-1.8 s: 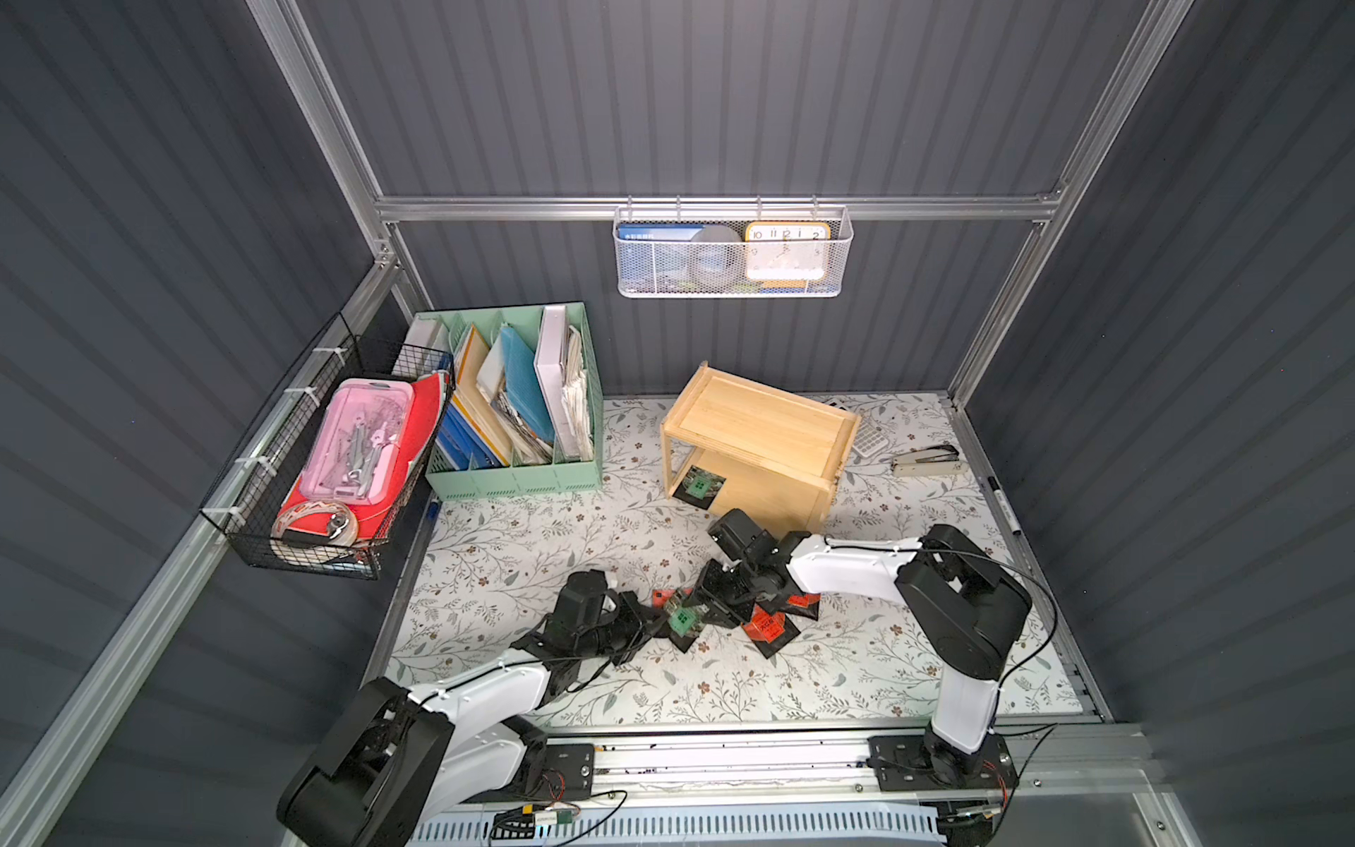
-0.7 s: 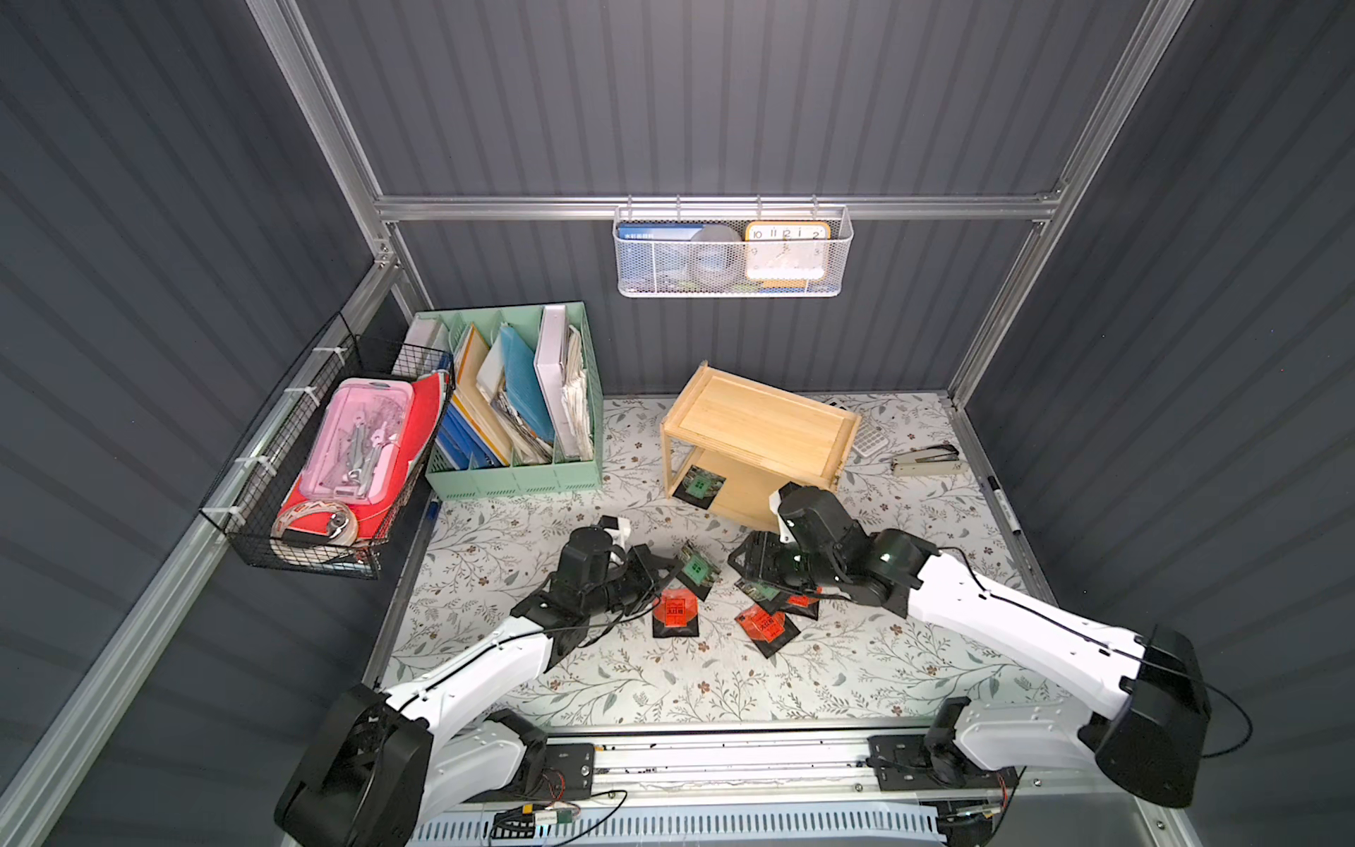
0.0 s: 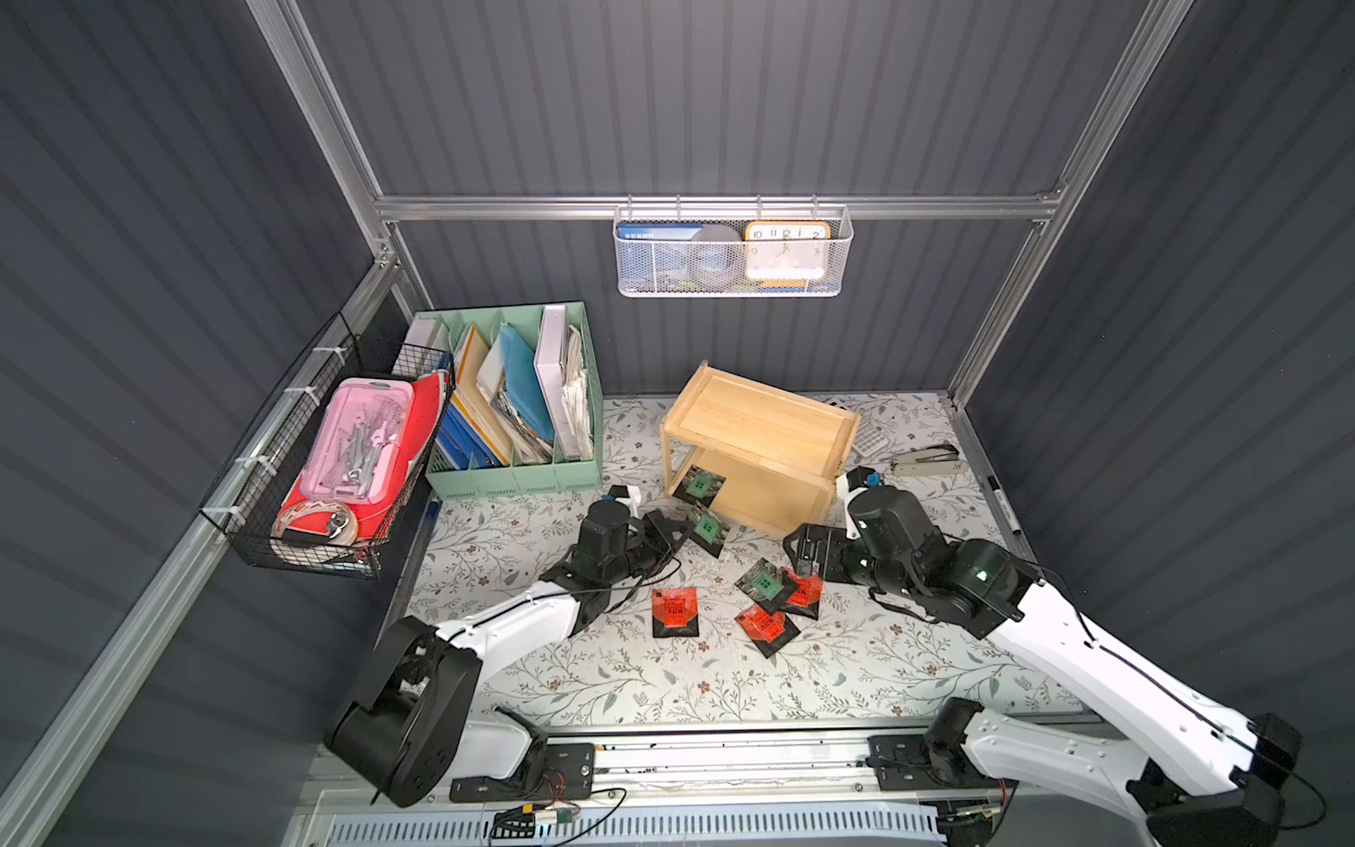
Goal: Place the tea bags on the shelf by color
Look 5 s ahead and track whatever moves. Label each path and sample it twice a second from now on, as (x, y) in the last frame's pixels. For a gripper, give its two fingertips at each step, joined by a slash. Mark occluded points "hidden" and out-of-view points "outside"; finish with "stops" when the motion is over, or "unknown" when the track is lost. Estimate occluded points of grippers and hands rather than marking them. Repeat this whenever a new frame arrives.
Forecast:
green tea bag: (707, 531) (724, 518) (738, 505) stops
robot's left gripper: (693, 527)/(693, 527) (712, 510)/(712, 510) (730, 502)/(730, 502) (735, 495)/(735, 495) (738, 494)/(738, 494) (739, 499)/(739, 499) (735, 507)/(735, 507) (730, 512)/(737, 502) (718, 527)/(733, 507) (716, 525)/(734, 501) (751, 540)/(770, 515)
robot's right gripper: (786, 544)/(838, 547) (815, 549)/(868, 548) (827, 556)/(880, 551) (833, 557)/(888, 552) (841, 557)/(896, 552) (846, 559)/(903, 553) stops

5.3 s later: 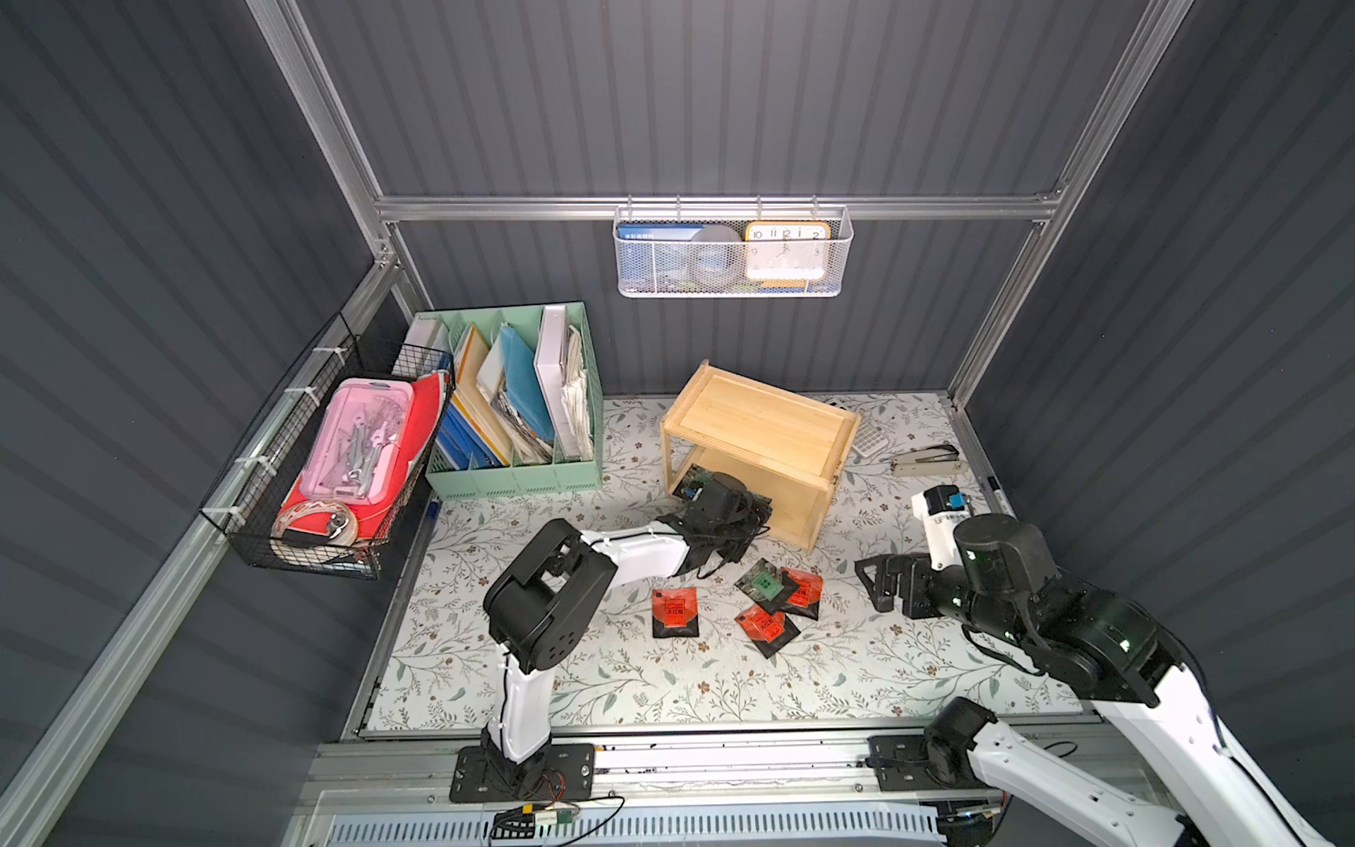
robot's left gripper: (754, 535)/(772, 509) (753, 539)/(771, 513) (751, 534)/(769, 508) (747, 528)/(765, 501) (748, 520)/(765, 494) (749, 523)/(766, 495) (747, 521)/(766, 492) (722, 519)/(744, 484) (699, 533)/(729, 496) (694, 565)/(729, 535) (693, 566)/(728, 537)
robot's right gripper: (857, 567)/(912, 561) (863, 570)/(920, 563) (864, 571)/(921, 564) (865, 570)/(922, 563) (865, 570)/(923, 563) (865, 570)/(923, 563) (865, 571)/(923, 564) (835, 596)/(886, 589) (809, 613)/(852, 614) (787, 601)/(815, 608) (774, 583)/(794, 589)

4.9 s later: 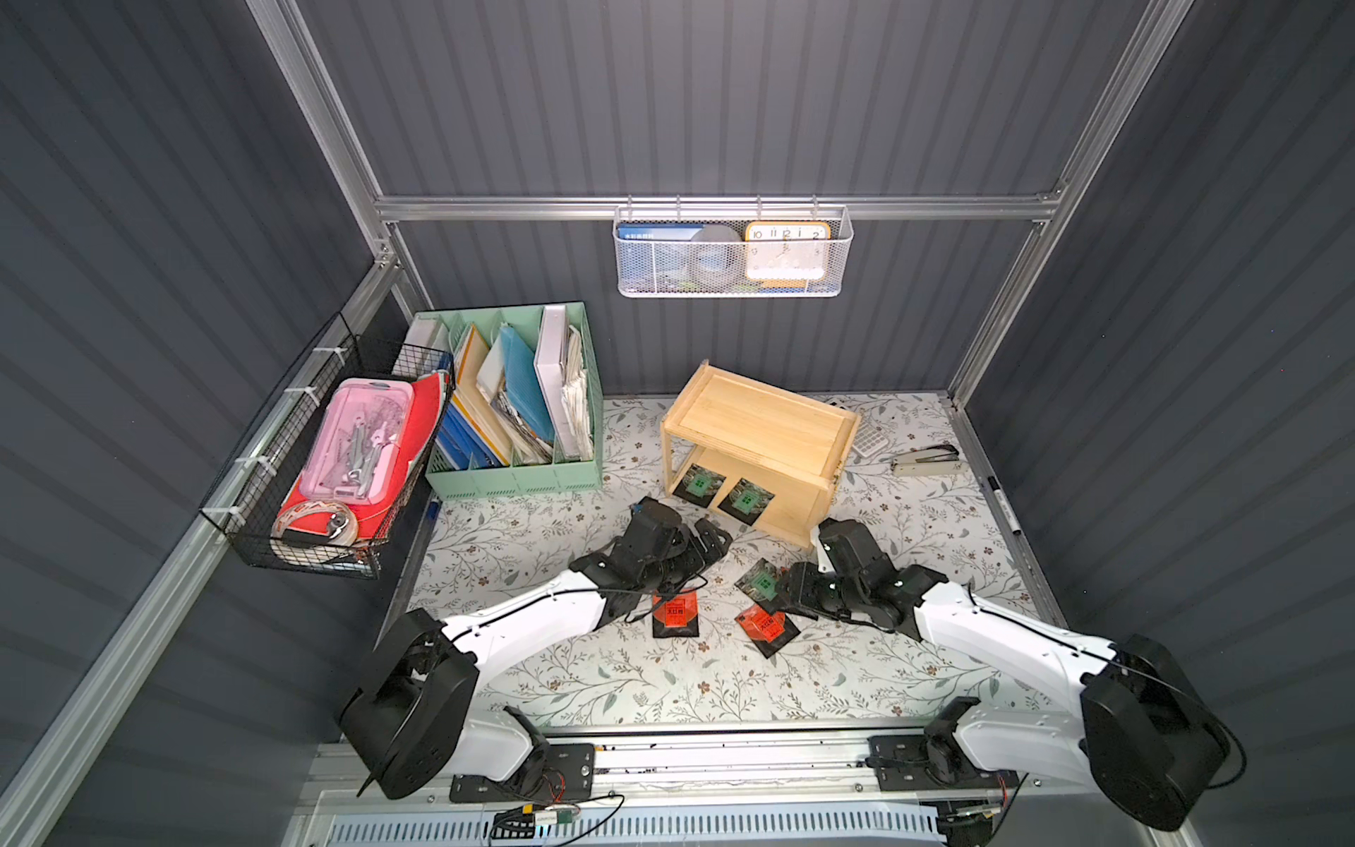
red tea bag: (766, 627) (766, 627) (762, 629) (751, 636) (736, 637) stops
red tea bag: (800, 595) (799, 595) (794, 598) (784, 607) (775, 614) stops
robot's left gripper: (694, 567)/(730, 538) (687, 562)/(722, 533) (689, 564)/(724, 536) (696, 572)/(729, 545) (707, 579)/(733, 552) (712, 590)/(734, 564) (723, 588)/(740, 568) (734, 577)/(736, 574) (739, 567)/(739, 567) stops
robot's right gripper: (777, 587)/(798, 593) (770, 581)/(789, 586) (766, 579)/(784, 586) (756, 585)/(773, 596) (751, 585)/(763, 602) (750, 585)/(762, 602) (750, 585)/(762, 602) (750, 586)/(764, 603) (757, 572)/(782, 590) (794, 593)/(815, 605) (780, 598)/(795, 608)

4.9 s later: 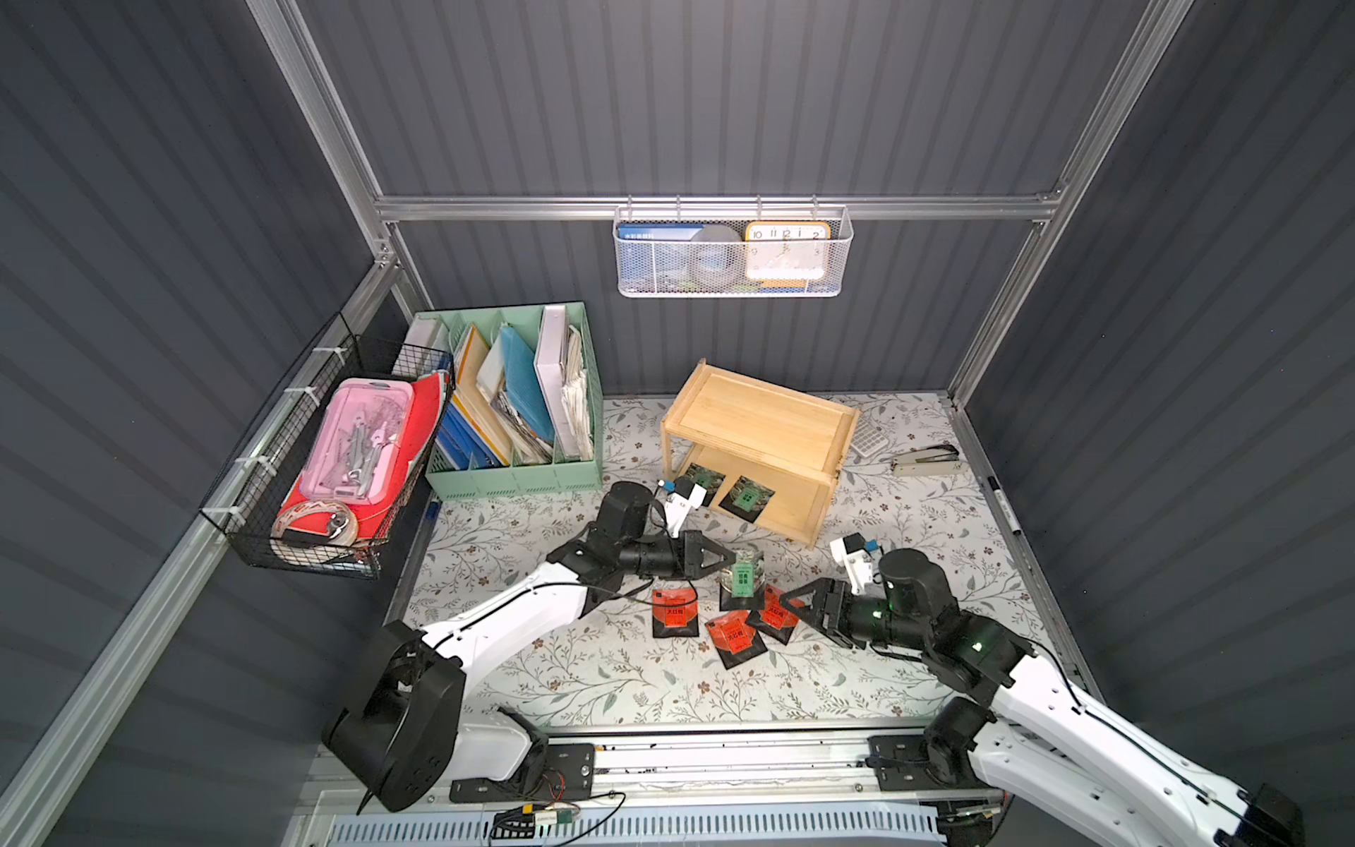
green tea bag: (741, 576) (741, 587) (741, 591) (742, 592) (747, 588) (775, 554) (768, 539) (760, 529) stops
robot's left gripper: (733, 559)/(733, 559) (733, 569)/(733, 569) (731, 572)/(731, 572) (728, 569)/(730, 570) (702, 552)/(726, 545) (678, 544)/(698, 515) (701, 549)/(713, 517) (722, 543)/(730, 519) (738, 537)/(741, 528) (741, 530)/(741, 530) (734, 525)/(734, 525)
robot's right gripper: (782, 600)/(798, 610) (765, 586)/(776, 593) (756, 583)/(761, 587) (758, 584)/(759, 584) (765, 581)/(766, 581) (796, 551)/(796, 551) (785, 538)/(785, 538) (778, 530)/(778, 530) (776, 527)/(776, 527) (777, 526)/(777, 530) (806, 534)/(818, 561)

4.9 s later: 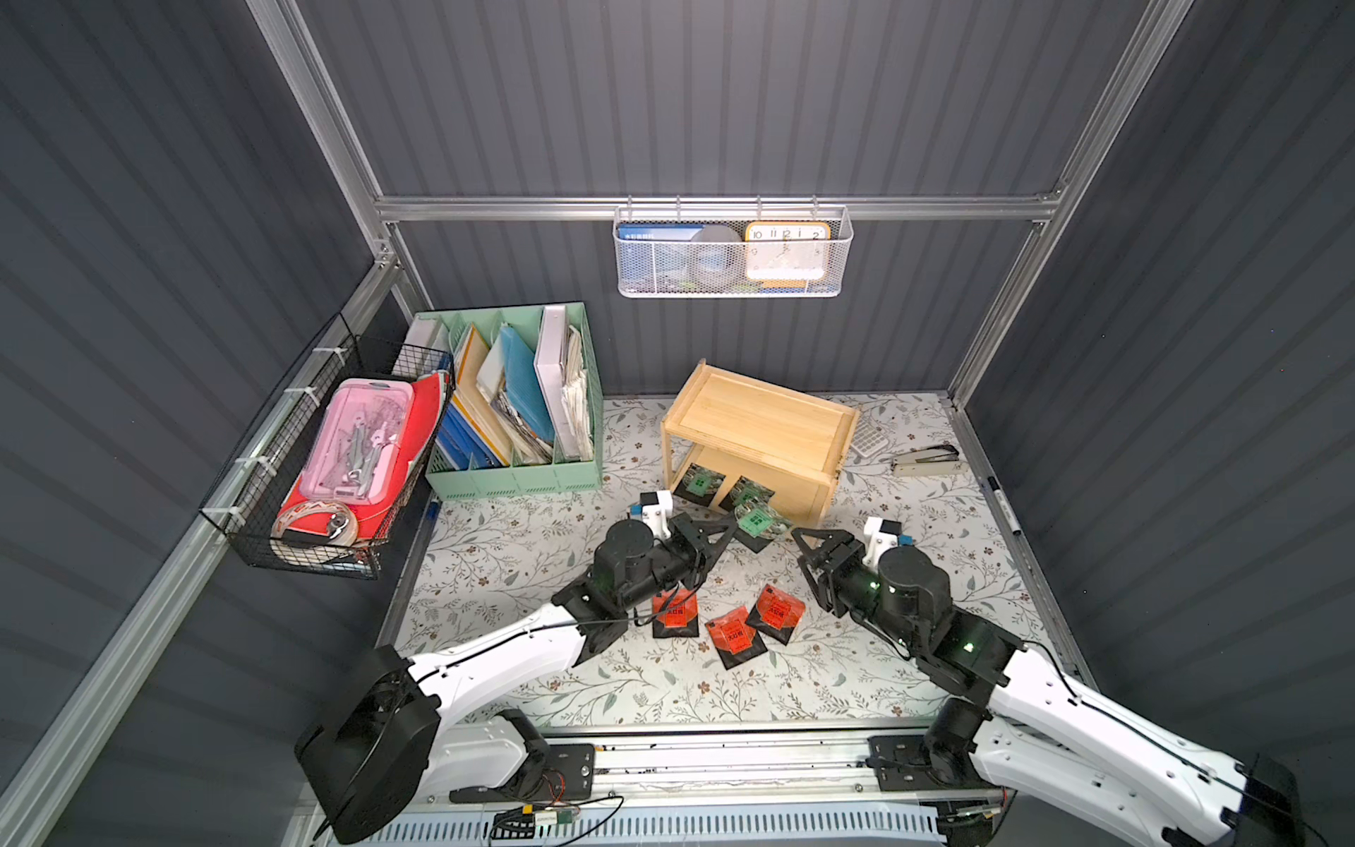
green tea bag: (758, 525) (762, 525) (771, 527) (779, 519) (791, 511) stops
robot's left gripper: (736, 526)/(736, 526) (742, 528)/(742, 528) (755, 532)/(755, 532) (765, 523)/(765, 523) (780, 513)/(780, 513) (790, 509)/(790, 509) (788, 504)/(788, 504) (787, 506)/(787, 506) (785, 509)/(785, 509) (785, 513)/(787, 510) (778, 522)/(782, 514)
robot's right gripper: (794, 531)/(801, 556) (820, 543)/(861, 566) (857, 552)/(909, 564) (873, 556)/(927, 563) (877, 559)/(933, 559) (882, 561)/(940, 554) (888, 562)/(949, 552) (891, 561)/(953, 552) stops

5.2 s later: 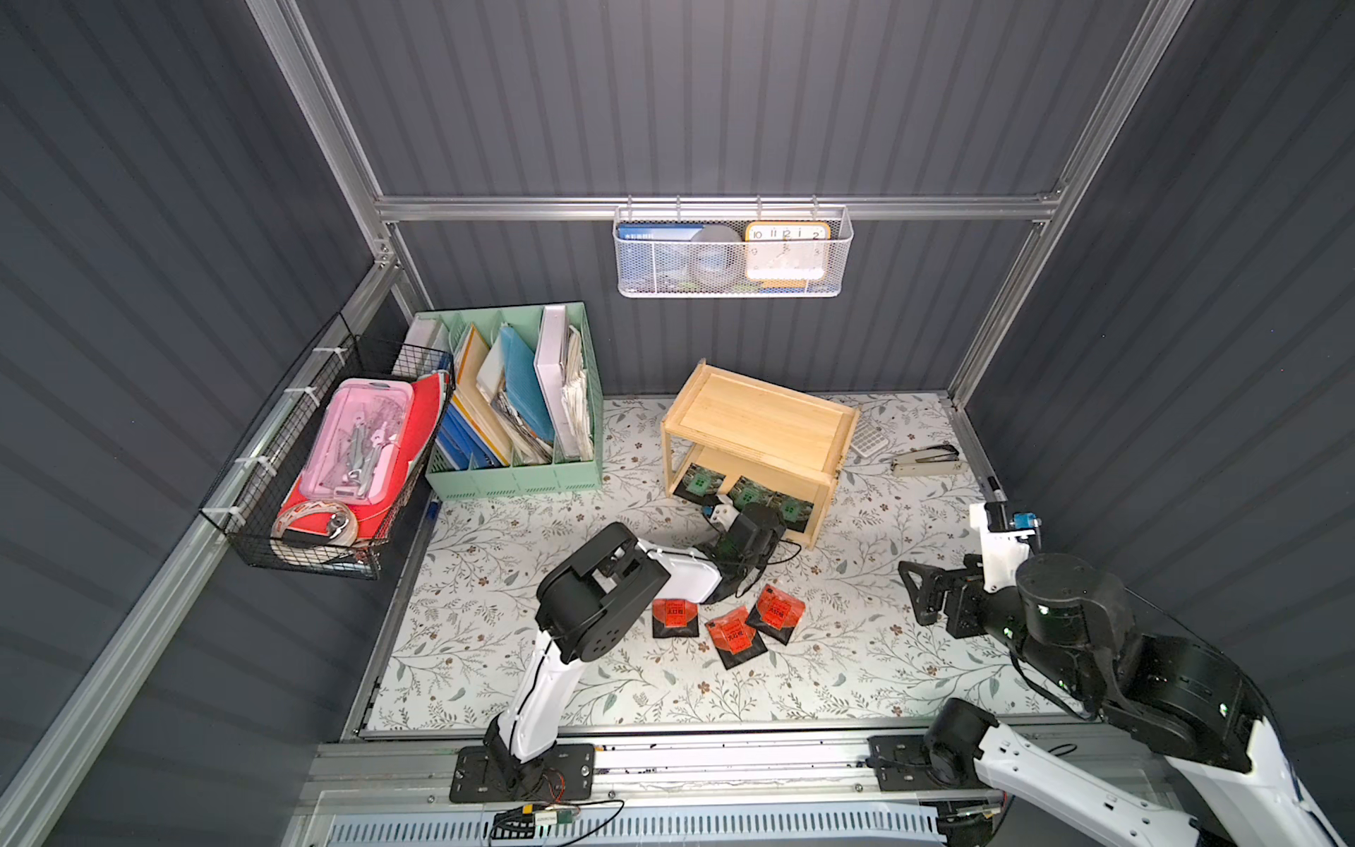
robot's left gripper: (778, 522)/(783, 513) (775, 525)/(782, 510) (772, 528)/(781, 509) (768, 534)/(779, 513) (767, 527)/(779, 505) (742, 531)/(761, 496) (706, 553)/(733, 510) (680, 587)/(711, 544) (652, 613)/(680, 569) stops
robot's right gripper: (899, 566)/(961, 556) (899, 566)/(961, 556) (899, 566)/(960, 556) (898, 566)/(960, 556) (897, 567)/(959, 557) (875, 587)/(932, 575) (834, 623)/(880, 615) (787, 630)/(821, 630) (739, 619)/(765, 624) (718, 620)/(744, 625) (705, 617)/(731, 624)

